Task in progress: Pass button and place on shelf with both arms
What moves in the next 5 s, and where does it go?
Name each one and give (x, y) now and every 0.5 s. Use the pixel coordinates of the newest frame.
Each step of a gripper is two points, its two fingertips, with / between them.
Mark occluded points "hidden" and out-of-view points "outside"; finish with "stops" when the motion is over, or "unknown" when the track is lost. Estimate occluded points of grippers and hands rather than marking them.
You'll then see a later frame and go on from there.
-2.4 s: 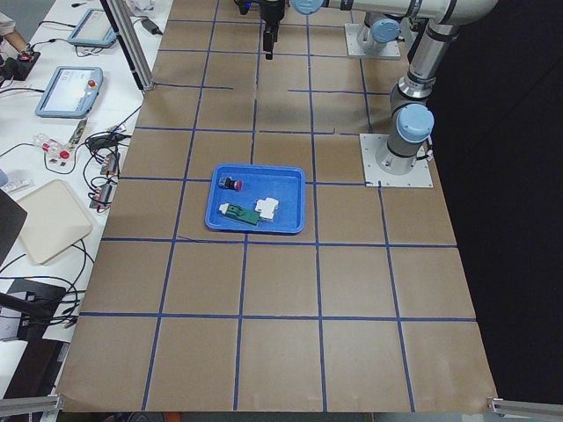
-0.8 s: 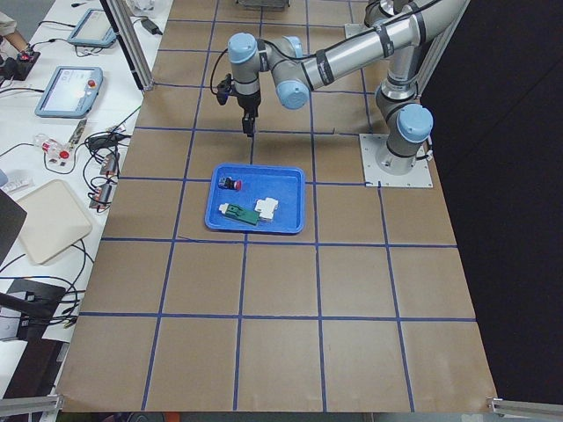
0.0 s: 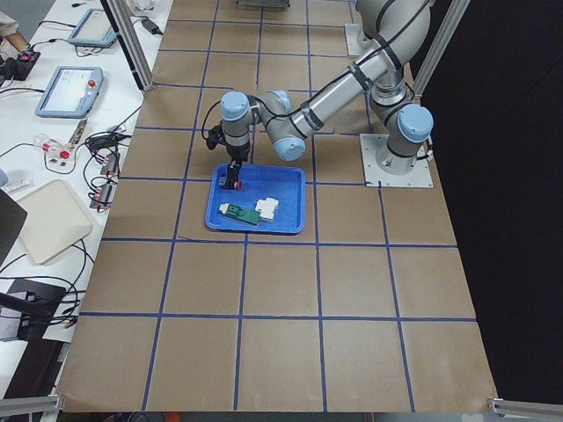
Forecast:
red and black push button: (230, 184) (230, 184) (230, 184) (231, 165) (233, 129) (234, 92) (243, 64) (253, 39) (256, 28) (259, 17) (263, 6)
black two-finger gripper: (230, 187)/(232, 176) (230, 187)/(232, 178) (230, 187)/(232, 180) (230, 168)/(233, 163) (231, 131)/(236, 126) (231, 94)/(239, 90) (239, 64)/(248, 62) (248, 39)/(258, 38) (251, 28)/(261, 28) (255, 16)/(265, 16) (259, 5)/(268, 5)

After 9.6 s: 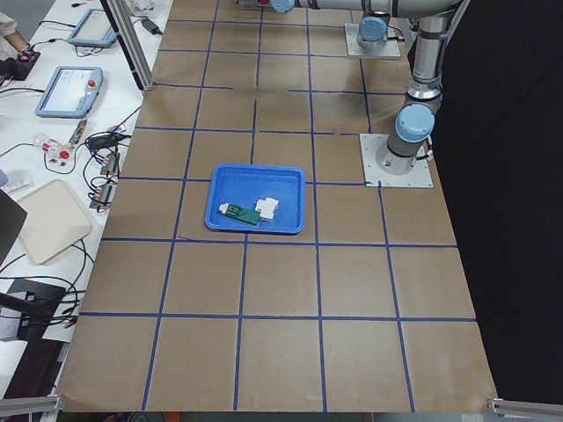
black two-finger gripper: outside outside outside outside (247, 55)/(244, 47) (258, 58)/(256, 51) (271, 63)/(270, 54) (274, 63)/(274, 55) stops

